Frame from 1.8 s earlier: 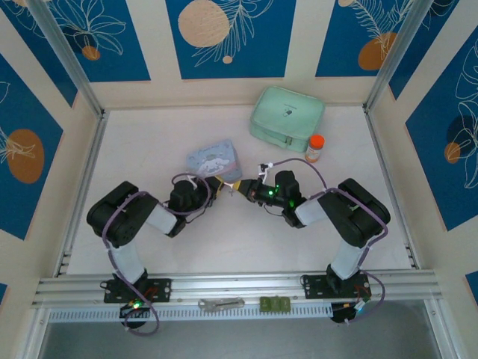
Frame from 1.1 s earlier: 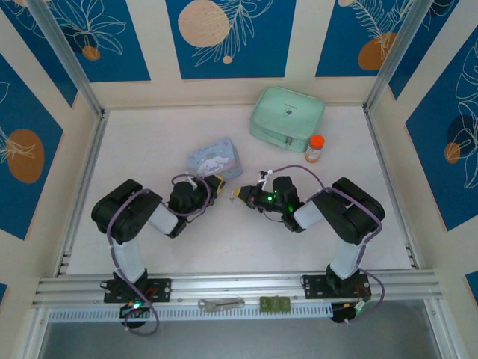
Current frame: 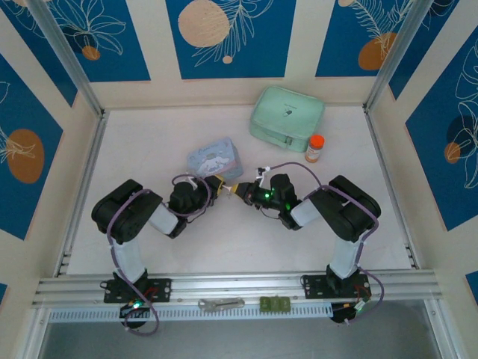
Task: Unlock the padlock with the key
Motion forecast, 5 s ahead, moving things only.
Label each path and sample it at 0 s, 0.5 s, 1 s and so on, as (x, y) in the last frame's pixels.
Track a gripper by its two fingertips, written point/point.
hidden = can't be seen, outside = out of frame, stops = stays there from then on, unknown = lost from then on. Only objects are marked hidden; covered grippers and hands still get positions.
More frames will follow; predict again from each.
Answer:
light blue tin box: (214, 160) (215, 160) (214, 159) (213, 159) (210, 159) (208, 159) (207, 159) (206, 159) (206, 159) (215, 164) (220, 171)
small silver keys: (229, 191) (230, 191) (230, 190) (229, 188) (226, 188) (225, 188) (224, 188) (223, 188) (224, 186) (221, 180) (223, 182)
robot's left gripper: (222, 181)/(222, 179) (222, 181)/(223, 179) (223, 180)/(223, 179) (221, 178)/(221, 176) (218, 177)/(219, 176) (218, 179)/(218, 177) (216, 179)/(217, 177) (215, 178)/(216, 177) (216, 177)/(216, 176) (226, 185)/(227, 184) (225, 191)/(226, 189)
robot's right gripper: (233, 188)/(233, 188) (235, 189)/(235, 189) (234, 188)/(234, 188) (232, 186)/(232, 186) (228, 186)/(228, 186) (228, 186)/(228, 186) (226, 187)/(226, 187) (224, 187)/(224, 187) (224, 186)/(224, 186) (222, 175)/(223, 175) (222, 178)/(222, 178)

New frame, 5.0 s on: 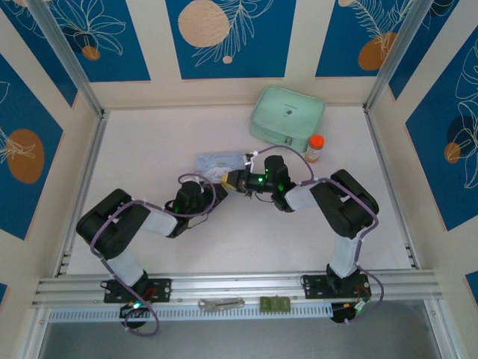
light blue tin box: (220, 171) (212, 169) (193, 165) (192, 163) (196, 163) stops
small padlock: (221, 190) (213, 188) (205, 183) (205, 181) (207, 182) (207, 182) (207, 182) (207, 182) (207, 182) hidden hidden
small silver keys: (223, 182) (245, 192) (246, 193) (246, 193) (246, 194) (246, 197) (244, 199) (237, 197) (232, 194) (233, 186) (235, 178)
robot's left gripper: (225, 191)/(226, 189) (215, 187)/(217, 185) (207, 177)/(208, 175) (208, 178)/(209, 177) (207, 181)/(211, 178) (202, 181)/(208, 175) (217, 183)/(222, 177) (228, 184)/(231, 179) (229, 182)/(229, 182) (230, 174)/(230, 174) (234, 161)/(234, 161)
robot's right gripper: (223, 178)/(223, 178) (235, 180)/(236, 181) (246, 187)/(251, 187) (244, 192)/(252, 190) (245, 192)/(251, 190) (246, 192)/(246, 192) (238, 193)/(239, 193) (231, 191)/(232, 190) (231, 190)/(231, 190) (240, 175)/(247, 171) (241, 173)/(245, 172)

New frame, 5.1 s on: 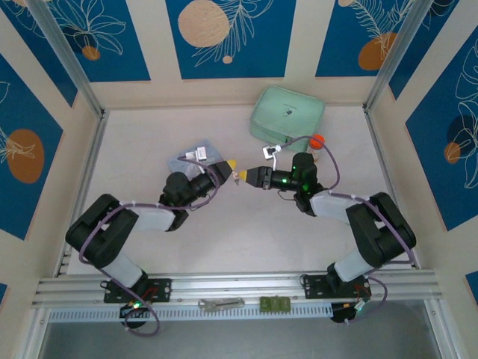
light blue tin box: (196, 163) (196, 163) (196, 163) (196, 163) (196, 163) (196, 163) (196, 162) (196, 162) (203, 161) (211, 160) (213, 159)
small padlock: hidden hidden hidden hidden hidden (207, 182) (207, 182) (208, 182) (213, 181) (220, 179) (222, 178)
small silver keys: (236, 177) (237, 177) (237, 177) (240, 179) (245, 183) (248, 185) (249, 185) (248, 187) (243, 190) (237, 193) (234, 193)
robot's left gripper: (234, 161)/(234, 161) (233, 162)/(233, 162) (232, 161)/(232, 161) (201, 172)/(209, 167) (197, 199)/(209, 193) (206, 185)/(216, 179) (208, 180)/(214, 176) (210, 180)/(211, 179) (214, 182)/(215, 182) (219, 177)/(219, 176) (220, 174)/(220, 173)
robot's right gripper: (240, 174)/(243, 173) (234, 175)/(235, 175) (234, 174)/(234, 174) (242, 177)/(242, 177) (248, 179)/(248, 179) (250, 184)/(251, 184) (252, 183)/(252, 183) (252, 185)/(252, 185) (245, 192)/(245, 192) (238, 193)/(238, 193) (235, 192)/(235, 192)

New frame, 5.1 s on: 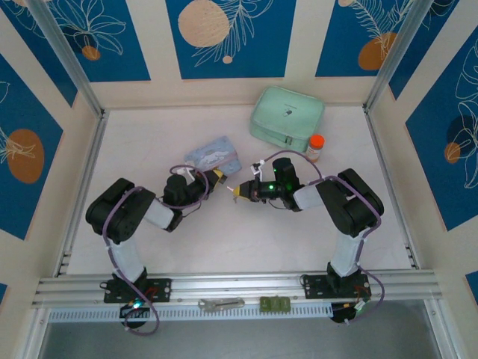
small silver keys: (234, 193) (232, 189) (232, 188) (232, 187) (230, 186) (231, 186) (230, 184) (228, 183) (229, 183) stops
robot's right gripper: (235, 192)/(235, 192) (233, 189)/(233, 189) (233, 189)/(233, 189) (232, 186)/(233, 186) (231, 185)/(231, 185) (232, 185)/(232, 185) (230, 182)/(230, 182) (228, 182)/(229, 182) (227, 182)/(227, 182) (231, 183)/(231, 183) (234, 182)/(234, 182)

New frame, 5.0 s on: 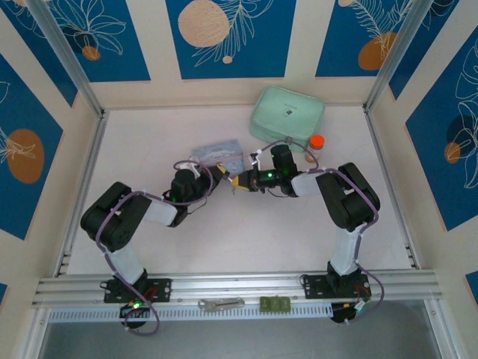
light blue tin box: (218, 160) (219, 158) (221, 156) (221, 154) (218, 150) (214, 146) (211, 142) (207, 138) (207, 147) (206, 156) (203, 161)
small padlock: (225, 174) (226, 172) (227, 171) (227, 170) (225, 167) (222, 164) (220, 162) (218, 160) (217, 166) (215, 174) (213, 179)
small silver keys: (232, 183) (233, 181) (233, 179) (233, 177) (230, 174) (227, 171) (224, 168) (222, 166) (222, 173) (222, 180) (220, 184)
robot's left gripper: (224, 171)/(225, 171) (224, 171)/(224, 171) (222, 168)/(223, 168) (228, 169)/(228, 169) (227, 170)/(227, 170) (225, 167)/(226, 166) (219, 157)/(219, 157) (216, 152)/(216, 152) (217, 166)/(217, 166) (215, 169)/(216, 169) (219, 175)/(222, 173)
robot's right gripper: (234, 182)/(234, 182) (232, 181)/(232, 181) (232, 178)/(232, 178) (234, 175)/(234, 175) (233, 176)/(233, 176) (231, 173)/(231, 173) (224, 163)/(224, 164) (221, 158)/(221, 158) (222, 172)/(222, 172) (221, 175)/(221, 176) (219, 177)/(219, 177)

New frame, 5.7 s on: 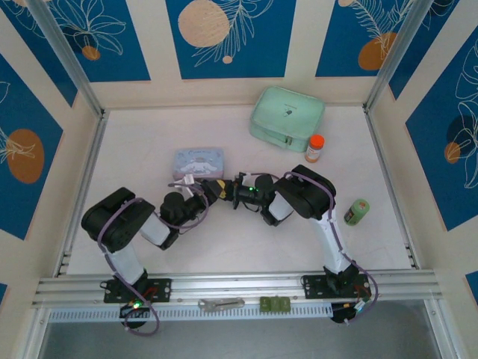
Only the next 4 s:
light blue tin box: (199, 167) (198, 168) (197, 169) (197, 172) (200, 177) stops
small padlock: (209, 186) (207, 187) (205, 189) (204, 191) (205, 194) stops
small silver keys: (217, 190) (215, 191) (212, 192) (213, 195) (219, 201) (214, 208) stops
robot's left gripper: (214, 192)/(222, 183) (206, 196)/(216, 184) (189, 200)/(201, 186) (196, 197)/(205, 184) (179, 198)/(192, 184) (173, 195)/(186, 181) (162, 191)/(174, 176) stops
robot's right gripper: (213, 186)/(213, 187) (214, 186)/(214, 186) (213, 187)/(213, 187) (211, 192)/(211, 193) (223, 193)/(224, 199) (227, 195)/(234, 202) (209, 205)/(221, 198) (208, 208)/(215, 197) (208, 207)/(214, 196)

